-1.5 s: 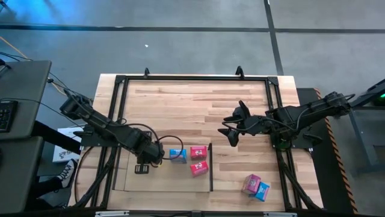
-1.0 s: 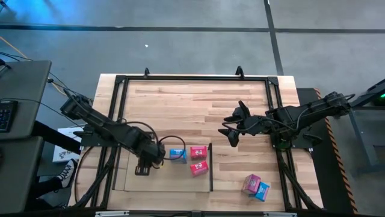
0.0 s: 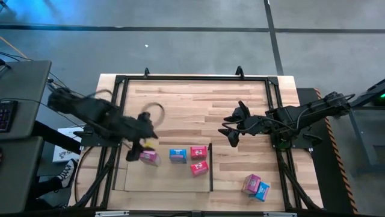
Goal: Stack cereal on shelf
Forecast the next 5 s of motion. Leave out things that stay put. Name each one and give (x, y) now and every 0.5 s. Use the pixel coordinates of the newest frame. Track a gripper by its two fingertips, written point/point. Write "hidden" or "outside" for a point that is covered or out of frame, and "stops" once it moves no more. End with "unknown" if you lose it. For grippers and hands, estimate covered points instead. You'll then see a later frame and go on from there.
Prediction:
robot's left gripper: (157, 139)/(155, 150) (157, 117)/(155, 127) stops
robot's right gripper: (218, 130)/(223, 120) (218, 137)/(223, 129) (235, 164)/(241, 159) (255, 198)/(267, 196) (262, 195)/(275, 192) (262, 193)/(276, 190) (261, 190)/(275, 188) (265, 186)/(279, 184) (258, 194)/(271, 191) (259, 189)/(273, 187) (259, 191)/(273, 189)

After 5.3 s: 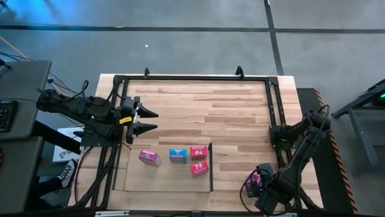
purple cereal box: (251, 184) (252, 184) (253, 183) (253, 183) (253, 183) hidden hidden hidden hidden (238, 153) (226, 137)
robot's right gripper: (257, 189)/(270, 186) (258, 188)/(271, 185) (253, 185)/(266, 183) (249, 182)/(263, 181) (246, 181)/(259, 180) (245, 180)/(257, 179) (249, 179)/(257, 178) (247, 176)/(254, 175) (249, 165)/(254, 164) (243, 152)/(248, 151) (240, 128)/(245, 127)

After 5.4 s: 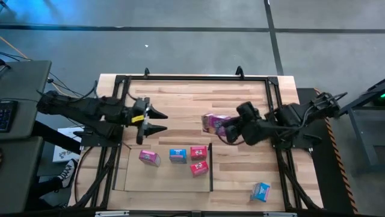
purple cereal box: (216, 124) (210, 128) (204, 131) (201, 131) (199, 131) (188, 127) (173, 126) (160, 140) (151, 163) (153, 179) (158, 176)
robot's left gripper: (168, 117)/(167, 127) (184, 109)/(183, 122) (196, 122)/(194, 133) (199, 127)/(195, 137) (199, 128)/(197, 134) (188, 125)/(187, 129) (173, 125)/(172, 130) (157, 131)/(154, 134) (148, 166)/(146, 171) (152, 178)/(151, 183) (156, 174)/(155, 180)
robot's right gripper: (223, 123)/(227, 120) (212, 123)/(215, 119) (209, 128)/(211, 124) (206, 127)/(208, 122) (205, 126)/(207, 122) (212, 126)/(215, 119) (222, 140)/(227, 132) (219, 143)/(224, 135) (218, 140)/(224, 132) (195, 146)/(198, 140) (171, 164)/(173, 152)

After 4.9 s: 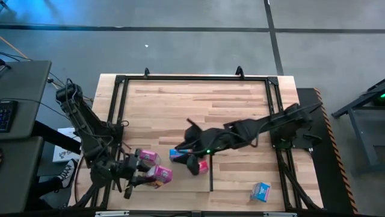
purple cereal box: (157, 177) (160, 172) (163, 168) (165, 169) (166, 172) (165, 172) (163, 177) (161, 178) (160, 178) (159, 180) (156, 181)
robot's left gripper: (156, 175)/(155, 181) (160, 169)/(159, 175) (164, 166)/(163, 172) (164, 167)/(164, 173) (164, 167)/(163, 176) (153, 156)/(149, 167) (145, 130)/(142, 141) stops
robot's right gripper: (173, 160)/(175, 150) (171, 168)/(172, 156) (169, 173)/(169, 162) (168, 173)/(168, 165) (170, 170)/(170, 165) (172, 171)/(172, 167) (166, 176)/(166, 172) (166, 177)/(166, 172) (164, 177)/(164, 173) (163, 181)/(164, 170) (166, 182)/(166, 171)

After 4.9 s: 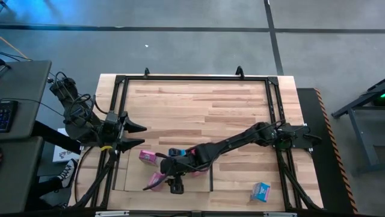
purple cereal box: (156, 181) (156, 181) (156, 181) (156, 181) (156, 181) (156, 181) (156, 181) (156, 181) (154, 180) (151, 178) (149, 177)
robot's left gripper: (146, 130)/(144, 140) (146, 132)/(144, 143) (148, 137)/(146, 147) (154, 142)/(152, 153) (152, 180)/(154, 190) (147, 177)/(153, 185) (147, 176)/(154, 183) (151, 177)/(159, 183) (151, 178)/(159, 185) (152, 180)/(158, 185) (146, 178)/(150, 184)
robot's right gripper: (165, 182)/(165, 171) (175, 184)/(174, 175) (201, 178)/(201, 177) (233, 158)/(233, 158) (236, 154)/(236, 154) (235, 153)/(235, 153) stops

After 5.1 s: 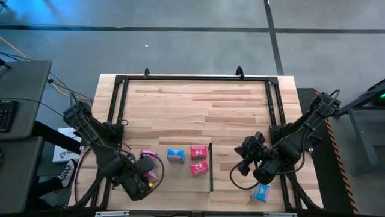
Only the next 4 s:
robot's left gripper: (143, 176)/(146, 182) (145, 171)/(143, 178) (141, 173)/(140, 179) (143, 171)/(141, 178) (144, 168)/(141, 179) (142, 159)/(140, 170) (145, 125)/(144, 135) (145, 116)/(142, 125) (147, 112)/(143, 119)
robot's right gripper: (234, 150)/(234, 150) (234, 149)/(234, 149) (233, 148)/(233, 148) (233, 147)/(233, 147) (233, 147)/(233, 147) (232, 145)/(232, 145) (231, 144)/(231, 144) (228, 136)/(228, 136) (234, 132)/(237, 129)

